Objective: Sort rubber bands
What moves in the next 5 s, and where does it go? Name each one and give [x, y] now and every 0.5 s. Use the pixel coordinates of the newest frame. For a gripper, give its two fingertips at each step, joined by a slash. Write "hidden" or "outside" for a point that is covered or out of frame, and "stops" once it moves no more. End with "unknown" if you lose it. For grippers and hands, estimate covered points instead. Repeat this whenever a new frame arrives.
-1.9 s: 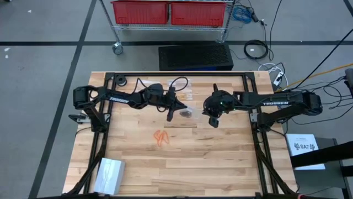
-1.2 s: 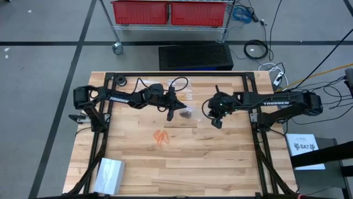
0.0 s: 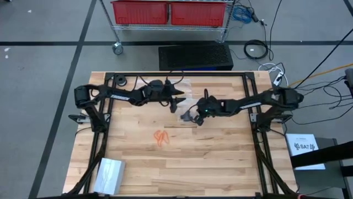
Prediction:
clear bag of black rubber bands: [189, 112] [204, 112] [208, 113] stops
clear zip bag: [147, 90] [147, 90] [147, 90] [149, 93] [152, 99] [153, 101] [153, 101] [156, 100] [161, 100] [166, 101] [172, 102]
robot's left gripper: [184, 93]/[186, 98] [175, 92]/[176, 96] [164, 94]/[166, 97] [148, 104]/[150, 106] [155, 107]/[156, 111] [153, 107]/[154, 112] [152, 107]/[153, 109] [154, 105]/[154, 105] [165, 105]/[165, 105] [167, 107]/[167, 107] [168, 106]/[168, 106]
robot's right gripper: [197, 110]/[197, 110] [210, 114]/[210, 114] [215, 102]/[215, 102] [211, 105]/[211, 105] [211, 107]/[211, 107] [211, 107]/[211, 107] [211, 107]/[211, 107] [208, 108]/[208, 108] [187, 108]/[187, 104] [178, 109]/[178, 103] [173, 106]/[173, 106]

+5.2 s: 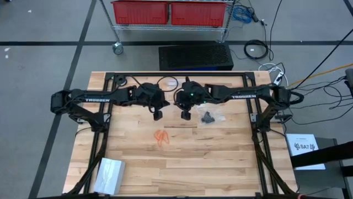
clear zip bag: [174, 103] [175, 103] [177, 103] [178, 103] [177, 103] [177, 102] [177, 104] [177, 108] stops
robot's left gripper: [169, 104]/[169, 104] [168, 91]/[169, 96] [165, 94]/[165, 99] [166, 95]/[166, 100] [168, 96]/[168, 100] [167, 95]/[167, 99] [168, 98]/[168, 98] [169, 106]/[169, 106] stops
robot's right gripper: [174, 105]/[174, 104] [185, 101]/[185, 101] [190, 97]/[190, 97] [188, 96]/[188, 96] [187, 94]/[187, 94] [188, 95]/[188, 95] [189, 100]/[189, 100] [184, 104]/[185, 100] [168, 108]/[169, 103] [167, 105]/[168, 104] [172, 108]/[172, 107]

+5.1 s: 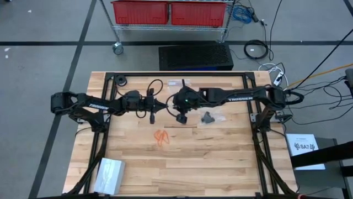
robot's right gripper: [173, 108]/[174, 108] [186, 111]/[186, 111] [195, 114]/[195, 113] [181, 109]/[181, 108] [177, 107]/[177, 107] [178, 104]/[178, 104] [176, 103]/[176, 103] [175, 103]/[175, 103] [171, 109]/[171, 109] [172, 107]/[172, 107] [166, 106]/[167, 104]

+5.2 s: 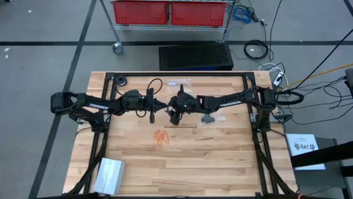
orange rubber band: [165, 137] [165, 137] [165, 137] [165, 137] [165, 137] [165, 137] [173, 113] [176, 103] [178, 99] [178, 102] [177, 105]
robot's right gripper: [165, 111]/[167, 106] [169, 111]/[171, 104] [177, 112]/[179, 105] [168, 135]/[171, 128] [164, 133]/[167, 128] [165, 130]/[165, 129] [172, 110]/[172, 110] [177, 99]/[177, 99] [180, 96]/[180, 96] [180, 99]/[180, 99] [179, 104]/[179, 104]

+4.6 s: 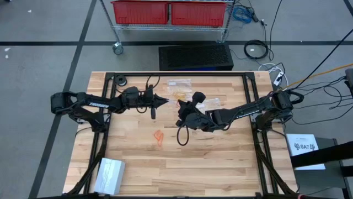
clear zip bag: [178, 106] [177, 106] [177, 107] [177, 106] [177, 106] [176, 103] [169, 100] [169, 102] stops
orange rubber band: [178, 103] [177, 106] [177, 109] [177, 108] [177, 106] [178, 103] [169, 99] [169, 101] stops
robot's left gripper: [169, 101]/[169, 101] [169, 100]/[169, 100] [169, 100]/[169, 100] [169, 100]/[169, 100] [169, 100]/[169, 100] [169, 99]/[169, 99] [161, 94]/[161, 94] [160, 99]/[160, 99] stops
robot's right gripper: [179, 100]/[179, 100] [178, 105]/[178, 105] [175, 109]/[175, 109] [178, 105]/[178, 105] [176, 105]/[177, 102] [178, 112]/[180, 106] [165, 138]/[167, 132] [157, 140]/[159, 135] [159, 136]/[159, 136] [160, 134]/[160, 134] [161, 134]/[162, 129]

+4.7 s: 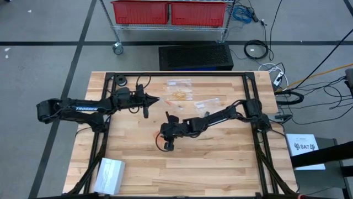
orange rubber band: [161, 140] [161, 139] [163, 131] [169, 113] [173, 99] [170, 99] [166, 104] stops
robot's right gripper: [161, 136]/[161, 133] [162, 135]/[163, 131] [161, 132]/[161, 132] [171, 105]/[171, 105] [175, 95]/[175, 95] [173, 96]/[173, 96] [168, 101]/[168, 101] [165, 102]/[165, 102] stops

